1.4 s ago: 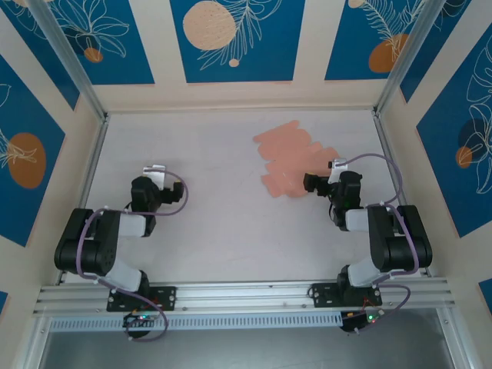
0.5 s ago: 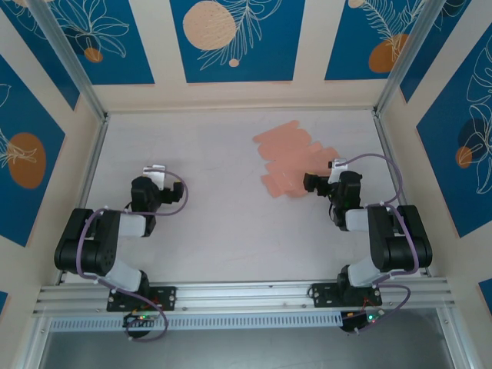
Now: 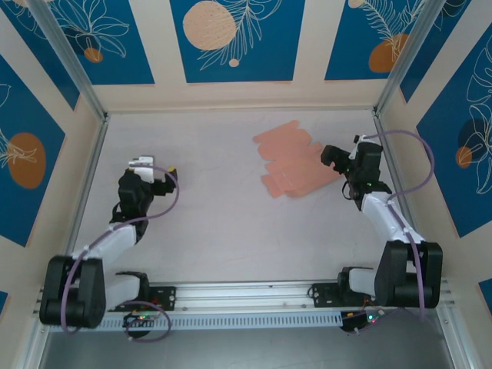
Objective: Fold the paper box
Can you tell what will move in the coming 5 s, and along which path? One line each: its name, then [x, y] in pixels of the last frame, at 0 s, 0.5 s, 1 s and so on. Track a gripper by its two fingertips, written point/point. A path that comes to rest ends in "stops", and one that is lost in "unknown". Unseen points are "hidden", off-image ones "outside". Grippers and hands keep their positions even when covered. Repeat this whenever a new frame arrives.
pink paper box: [295, 160] [295, 159] [295, 159] [290, 160] [270, 169] [250, 177] [239, 184] [240, 187] [240, 191] [244, 198] [248, 196]
robot's left gripper: [142, 167]/[170, 168] [143, 177]/[167, 169] [150, 177]/[172, 169] [150, 177]/[172, 169] [151, 158]/[175, 154] [179, 135]/[198, 148] [205, 122]/[210, 144] [219, 147]/[219, 153] [220, 157]/[220, 157] [225, 167]/[225, 168] [229, 168]/[230, 169]
robot's right gripper: [329, 150]/[353, 159] [318, 176]/[333, 193] [313, 182]/[324, 196] [313, 178]/[317, 183] [301, 152]/[301, 152] [265, 156]/[266, 155] [254, 152]/[254, 152] [252, 151]/[252, 150] [252, 154]/[253, 151] [274, 133]/[293, 125] [274, 149]/[291, 152]

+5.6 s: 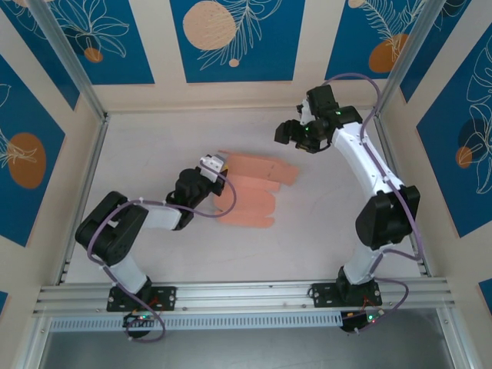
pink paper box: [251, 188] [251, 189] [259, 201] [259, 204] [258, 205] [260, 209] [262, 214] [264, 213] [266, 213] [266, 211] [264, 209]
robot's left gripper: [226, 165]/[226, 165] [224, 164]/[225, 165] [231, 183]/[231, 183] [231, 183]/[232, 183] [230, 184]/[231, 184] [223, 183]/[235, 190] [212, 178]/[234, 192] [230, 160]/[248, 185] [241, 181]/[250, 203] [251, 178]/[253, 185] [254, 177]/[254, 177]
robot's right gripper: [278, 140]/[295, 146] [263, 148]/[282, 155] [265, 165]/[283, 173] [264, 166]/[280, 178] [264, 168]/[277, 177] [268, 175]/[275, 180] [268, 175]/[273, 178] [267, 175]/[271, 178] [265, 172]/[269, 174] [265, 170]/[269, 173] [266, 167]/[270, 170]

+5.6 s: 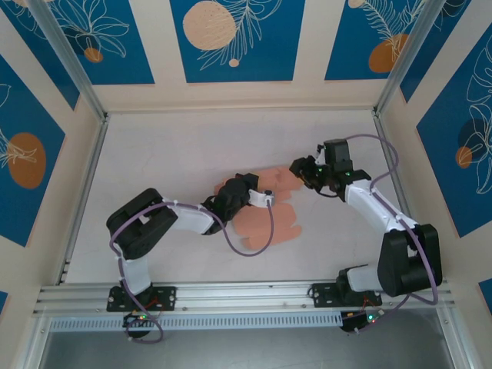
robot's right gripper: [290, 169]/[296, 174] [294, 188]/[299, 192] [290, 184]/[297, 189] [283, 184]/[290, 189] [282, 178]/[288, 183] [275, 176]/[279, 178] [282, 174]/[285, 177] [313, 139]/[316, 143] [290, 150]/[293, 153] [286, 161]/[288, 164] [280, 158]/[283, 161]

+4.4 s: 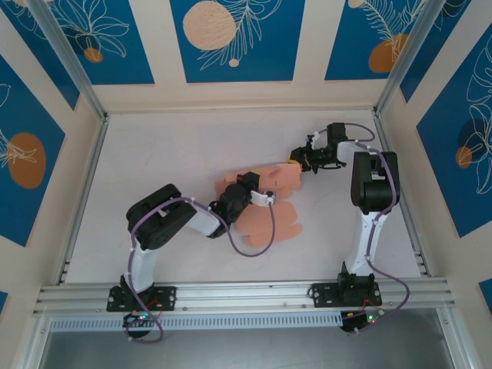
robot's left gripper: [258, 173]/[258, 173] [258, 171]/[258, 171] [256, 170]/[256, 170] [255, 171]/[255, 171] [251, 173]/[251, 173] [250, 172]/[250, 173] [256, 171]/[256, 171] [259, 173]/[259, 173] [260, 174]/[260, 175] [258, 174]/[258, 174] [257, 163]/[262, 182]
robot's right gripper: [286, 160]/[288, 163] [284, 159]/[286, 163] [277, 162]/[279, 165] [274, 166]/[278, 173] [274, 166]/[278, 173] [275, 167]/[277, 171] [278, 169]/[282, 173] [281, 167]/[288, 173] [267, 174]/[274, 182] [263, 167]/[266, 171] [264, 167]/[265, 168]

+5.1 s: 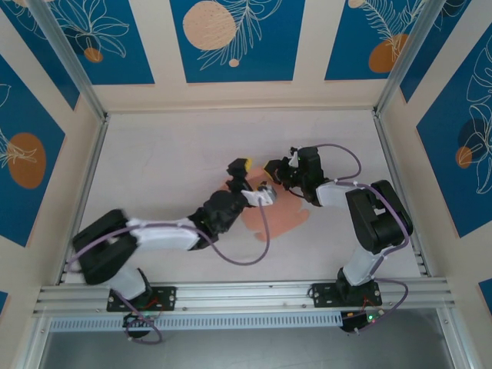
pink paper box: [264, 201] [263, 199] [263, 199] [262, 199] [262, 199] [260, 196] [258, 192] [256, 190] stops
robot's left gripper: [250, 159]/[264, 180] [213, 184]/[229, 178] [227, 196]/[237, 185] [228, 187]/[235, 180] [233, 182]/[235, 179] [234, 177]/[234, 177] [231, 175]/[231, 175] [229, 173]/[229, 173] stops
robot's right gripper: [264, 167]/[265, 168] [263, 165]/[264, 166] [263, 165]/[264, 166] [263, 165]/[263, 167] [263, 166]/[263, 167] [259, 167]/[265, 174] [274, 164]/[282, 170] [313, 162]/[317, 166] [288, 158]/[291, 161] [283, 167]/[286, 169] [275, 170]/[279, 172]

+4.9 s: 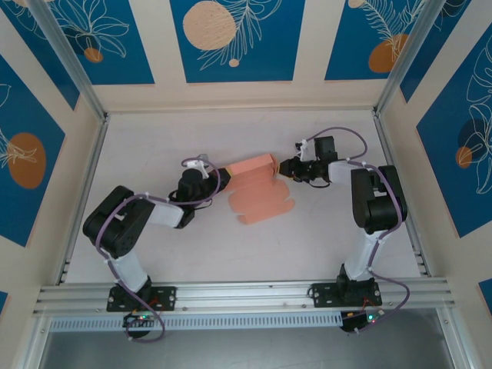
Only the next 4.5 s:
pink paper box: [255, 188] [255, 187] [255, 185] [254, 181] [254, 179] [253, 177] [252, 173] [252, 170] [248, 173] [242, 181]
robot's left gripper: [229, 171]/[229, 171] [227, 169]/[228, 169] [227, 167]/[227, 167] [226, 164]/[226, 164] [226, 160]/[226, 160] [226, 159]/[226, 159] [225, 158]/[225, 157] [224, 156]/[225, 155] [218, 167]/[223, 154] [184, 156]/[200, 150]
robot's right gripper: [277, 170]/[280, 172] [270, 167]/[275, 168] [268, 165]/[274, 165] [263, 161]/[270, 160] [262, 161]/[271, 160] [262, 161]/[270, 159] [262, 159]/[268, 158] [265, 157]/[267, 157] [264, 161]/[265, 161] [262, 168]/[263, 167]

